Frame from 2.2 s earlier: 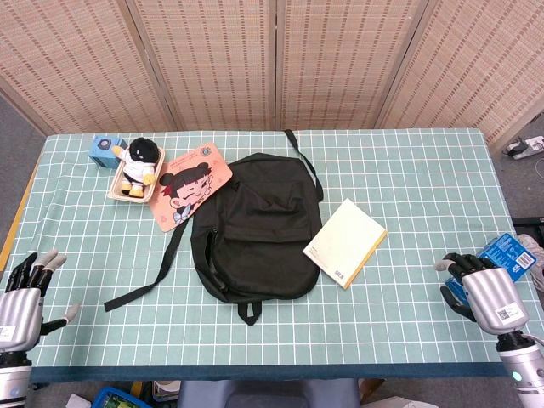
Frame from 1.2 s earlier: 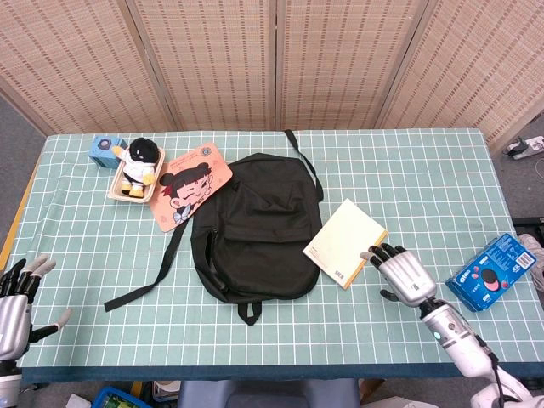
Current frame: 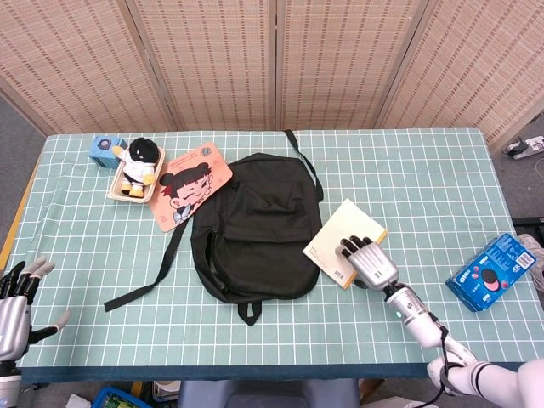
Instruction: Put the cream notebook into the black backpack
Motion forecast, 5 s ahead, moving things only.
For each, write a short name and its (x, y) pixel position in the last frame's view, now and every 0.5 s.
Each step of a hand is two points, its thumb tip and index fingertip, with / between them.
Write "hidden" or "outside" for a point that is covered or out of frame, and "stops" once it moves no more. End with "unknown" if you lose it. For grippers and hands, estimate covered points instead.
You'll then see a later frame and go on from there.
cream notebook: (345, 243) (345, 242) (342, 237) (341, 229) (346, 224) (349, 222) (355, 220) (366, 213) (381, 201) (396, 197) (397, 198)
left robot hand: (69, 311)/(54, 264) (69, 313)/(54, 265) (71, 313)/(57, 265) (72, 312)/(59, 265) (74, 311)/(61, 264) (78, 308)/(64, 259) (87, 293)/(77, 243) (109, 276)/(107, 227) (154, 271)/(163, 228) (218, 285)/(238, 254) (239, 285)/(260, 255)
right robot hand: (354, 281)/(336, 250) (351, 278)/(334, 247) (347, 270)/(331, 243) (344, 260)/(329, 235) (348, 251)/(335, 231) (354, 247)/(349, 237) (365, 245)/(364, 237) (378, 241)/(378, 233) (396, 236)/(393, 226) (411, 234)/(408, 223) (412, 235)/(410, 225)

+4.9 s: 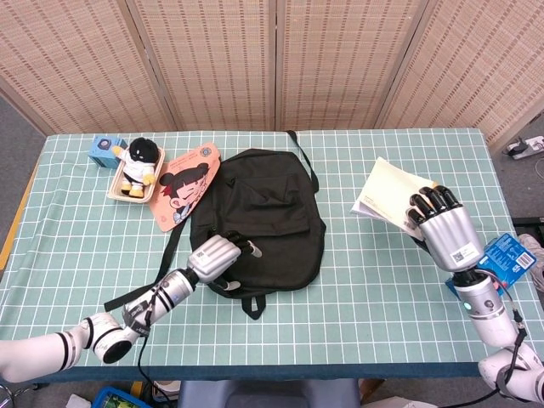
cream notebook: (396, 198) (401, 201) (402, 202) (401, 204) (381, 218) (333, 259) (297, 283) (274, 278) (266, 261) (261, 250) (260, 244)
left robot hand: (239, 284)/(260, 255) (241, 288)/(265, 254) (246, 279)/(260, 254) (249, 262)/(250, 252) (244, 246)/(243, 236) (234, 223)/(231, 214) (233, 217)/(230, 209) (229, 217)/(226, 208) (225, 219)/(223, 210) stops
right robot hand: (411, 235)/(409, 224) (415, 237)/(414, 228) (416, 238)/(416, 229) (414, 240)/(415, 231) (400, 254)/(399, 244) (370, 299)/(360, 287) (336, 315)/(320, 302) (302, 303)/(287, 293) (284, 286)/(270, 279) (274, 275)/(261, 268) (269, 271)/(249, 255)

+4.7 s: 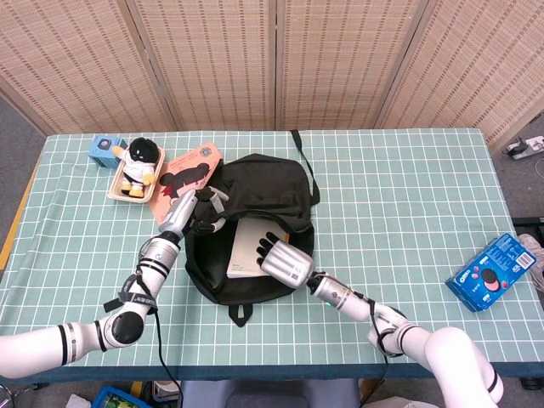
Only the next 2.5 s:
left robot hand: (224, 219)/(222, 211) (223, 219)/(220, 211) (221, 219)/(218, 211) (217, 222)/(216, 204) (199, 232)/(202, 195) (154, 247)/(155, 206)
right robot hand: (271, 272)/(258, 263) (267, 270)/(243, 249) (269, 271)/(239, 245) (300, 275)/(269, 248) (352, 263)/(328, 228) (377, 257)/(357, 220)

